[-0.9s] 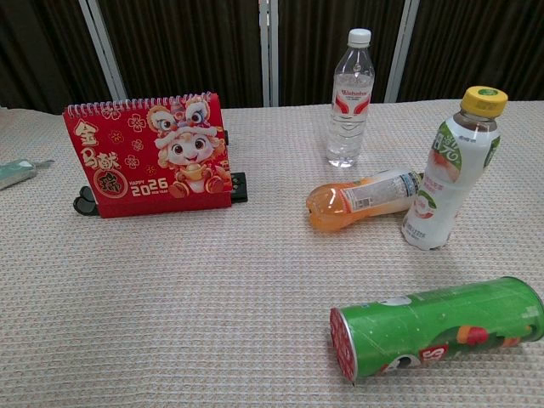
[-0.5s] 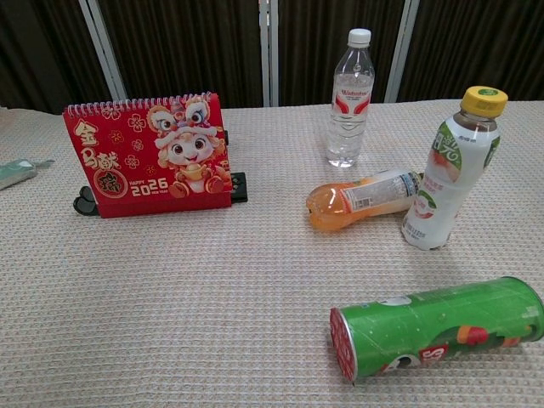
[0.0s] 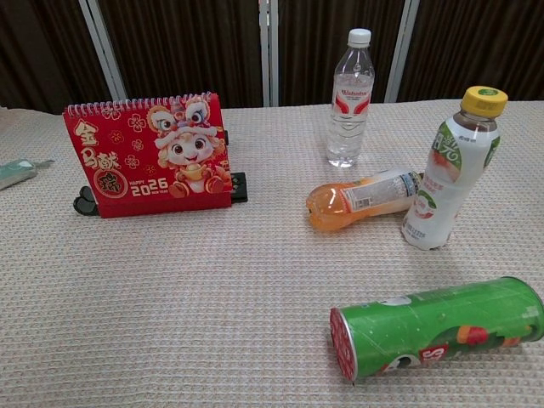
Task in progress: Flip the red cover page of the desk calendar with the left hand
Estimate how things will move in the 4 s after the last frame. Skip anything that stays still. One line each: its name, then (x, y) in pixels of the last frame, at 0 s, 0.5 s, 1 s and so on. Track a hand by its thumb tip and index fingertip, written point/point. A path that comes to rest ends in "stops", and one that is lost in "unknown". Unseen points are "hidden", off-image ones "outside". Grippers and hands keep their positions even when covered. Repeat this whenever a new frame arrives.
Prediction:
red calendar cover page: (149, 152) (149, 152) (149, 152) (149, 152) (151, 147) (143, 111) (145, 75) (150, 124) (150, 139)
left robot hand: outside outside (66, 194)/(42, 245) (90, 197)/(72, 246) (114, 190)/(97, 238) (140, 161)/(114, 201) (106, 58)/(95, 75) (105, 58)/(90, 116) (48, 41)/(30, 136)

